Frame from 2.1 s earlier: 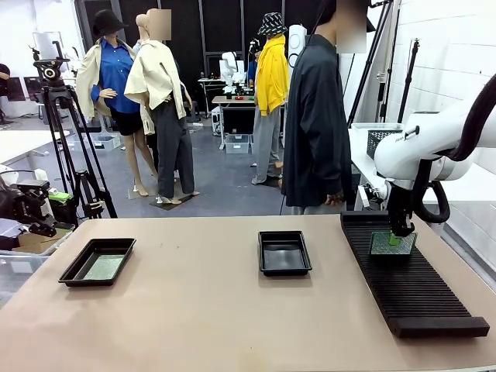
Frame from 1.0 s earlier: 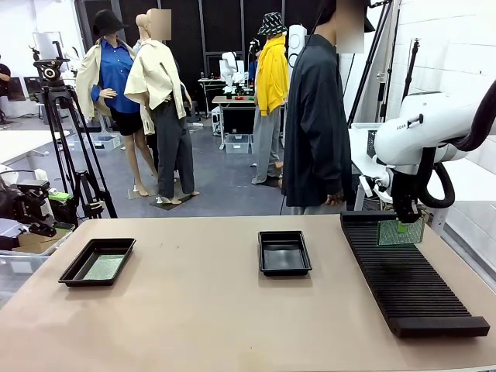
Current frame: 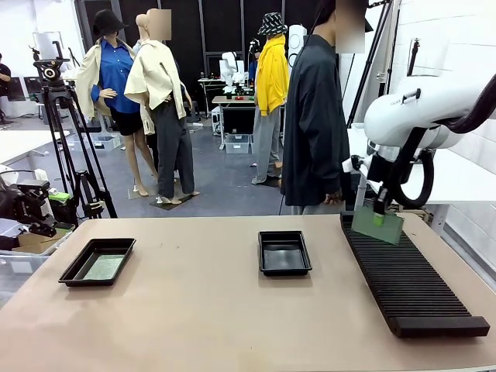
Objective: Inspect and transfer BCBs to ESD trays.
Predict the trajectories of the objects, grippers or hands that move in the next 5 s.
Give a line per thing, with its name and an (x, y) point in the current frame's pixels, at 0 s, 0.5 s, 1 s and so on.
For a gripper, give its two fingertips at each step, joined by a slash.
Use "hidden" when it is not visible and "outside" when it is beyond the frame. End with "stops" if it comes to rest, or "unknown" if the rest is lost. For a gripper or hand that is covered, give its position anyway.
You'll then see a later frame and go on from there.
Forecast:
green circuit board: (377, 225) (359, 220) (328, 212) (307, 220) (297, 228) (290, 234) (282, 241) (280, 242) (279, 243) (279, 243) (280, 249)
robot's right gripper: (380, 225)/(379, 225) (360, 217)/(359, 217) (329, 208)/(328, 208) (308, 217)/(307, 216) (298, 225)/(297, 224) (291, 231)/(291, 230) (283, 237)/(282, 237) (281, 240)/(280, 240) (281, 240)/(280, 239) (281, 240)/(280, 239) (284, 242)/(279, 239)

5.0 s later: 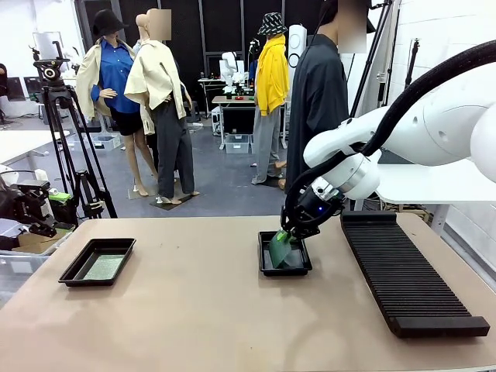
robot's left gripper: (67, 200)/(72, 228) (68, 200)/(72, 228) (67, 200)/(72, 228) (67, 200)/(72, 228) (67, 200)/(72, 228) (67, 200)/(72, 228) (67, 200)/(72, 228) (67, 200)/(72, 228) (67, 200)/(72, 228) (74, 198)/(78, 226) (109, 181)/(108, 208)
robot's right gripper: (284, 242)/(279, 239) (294, 244)/(275, 235) (301, 236)/(272, 229) (301, 236)/(272, 228) (301, 236)/(272, 228) (301, 236)/(272, 228) (301, 236)/(272, 228) (306, 219)/(279, 208) (342, 198)/(318, 178) (372, 200)/(355, 174) (384, 204)/(370, 177)

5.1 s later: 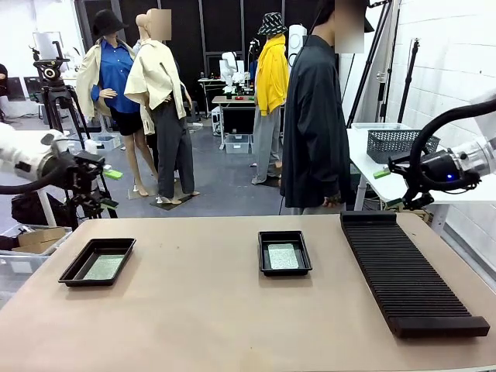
robot's left gripper: (118, 179)/(115, 206) (163, 183)/(150, 205) (196, 187)/(176, 205) (225, 195)/(202, 210) (249, 204)/(224, 219) (264, 216)/(238, 229) (271, 229)/(245, 240) (273, 235)/(247, 244) (273, 241)/(246, 249) stops
robot's right gripper: (386, 205)/(374, 178) (395, 209)/(390, 181) (397, 212)/(395, 183) stops

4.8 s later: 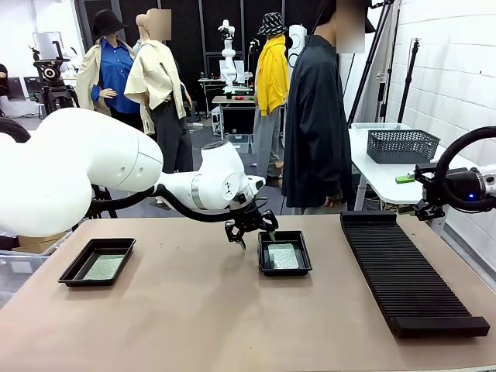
green circuit board: (283, 257) (283, 257) (283, 257) (282, 257) (280, 257) (279, 257) (269, 258) (252, 259) (235, 259) (218, 259) (199, 263)
black plastic tray: (284, 253) (284, 253) (284, 253) (283, 254) (281, 254) (280, 254) (270, 255) (252, 256) (235, 256) (218, 256) (198, 259)
robot's left gripper: (273, 240)/(246, 248) (272, 243)/(245, 250) (270, 246)/(249, 251) (265, 249)/(257, 252) (261, 251)/(260, 251) (261, 251)/(261, 251) (251, 250)/(251, 250) (231, 253)/(230, 253) (214, 252)/(213, 253) (201, 251)/(201, 252) (182, 255)/(182, 255)

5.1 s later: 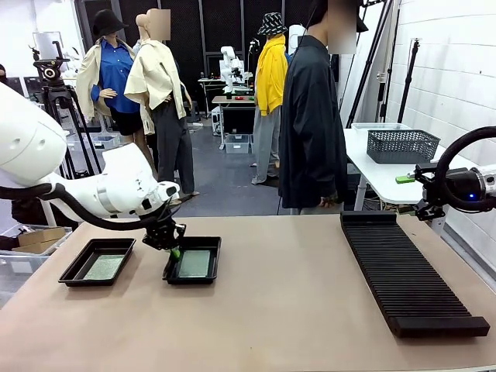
green circuit board: (195, 263) (177, 268) (164, 269) stops
black plastic tray: (194, 260) (175, 265) (162, 266) stops
robot's left gripper: (178, 256)/(177, 256) (158, 262)/(157, 262) (145, 261)/(144, 261) (146, 260)/(140, 261) (152, 247)/(133, 252) (150, 237)/(120, 246) (150, 239)/(120, 247) (150, 239)/(120, 247) (150, 239)/(120, 247) (150, 239)/(120, 247) (150, 230)/(122, 242)

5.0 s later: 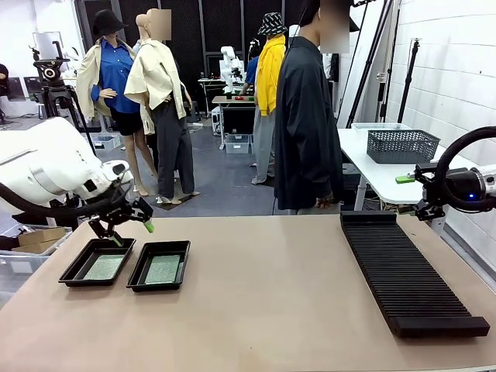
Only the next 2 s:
robot's left gripper: (150, 230)/(122, 242) (124, 205)/(109, 226) (91, 205)/(89, 232) (81, 197)/(85, 226) (82, 198)/(85, 227)

